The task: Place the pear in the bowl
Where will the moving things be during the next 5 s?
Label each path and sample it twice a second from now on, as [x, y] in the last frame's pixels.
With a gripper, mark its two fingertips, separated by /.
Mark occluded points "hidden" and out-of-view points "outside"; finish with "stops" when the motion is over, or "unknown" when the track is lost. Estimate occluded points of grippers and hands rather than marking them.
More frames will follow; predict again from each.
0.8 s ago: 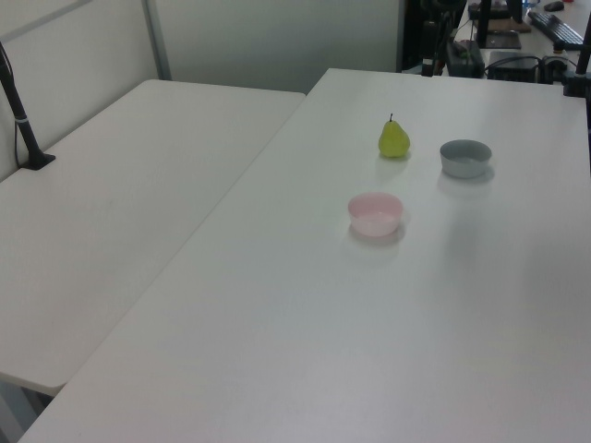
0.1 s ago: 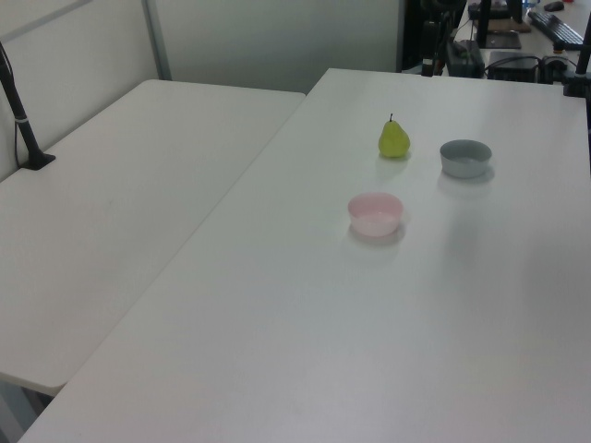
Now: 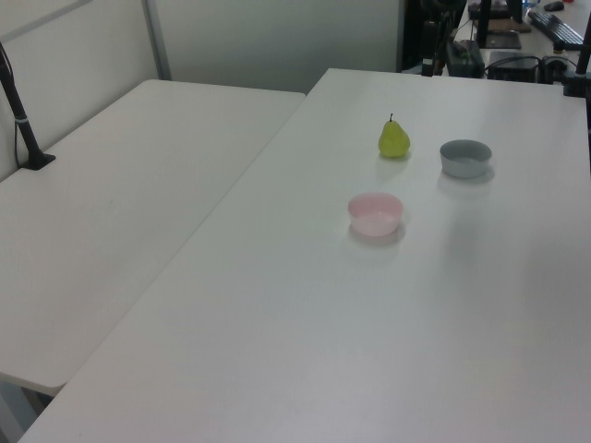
green pear: [394, 140] [394, 140] [394, 140] [394, 140] [394, 140] [394, 140] [396, 138] [404, 125] [407, 121] [395, 145] [379, 180]
gripper: [439, 61]/[427, 76] [441, 56]/[432, 72] [447, 52]/[447, 68] [415, 77]/[412, 97] [399, 103]/[395, 123] [394, 121]/[390, 142] [391, 129]/[389, 141] [402, 111]/[400, 122] [406, 104]/[405, 115] [400, 123]/[395, 133] [376, 166]/[370, 176]

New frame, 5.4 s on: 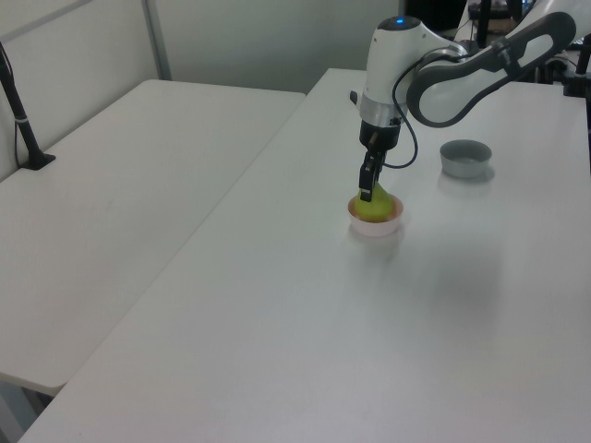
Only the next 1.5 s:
gripper: [371, 188]/[366, 199] [372, 181]/[363, 200] [386, 145]/[374, 166] [443, 77]/[428, 98]

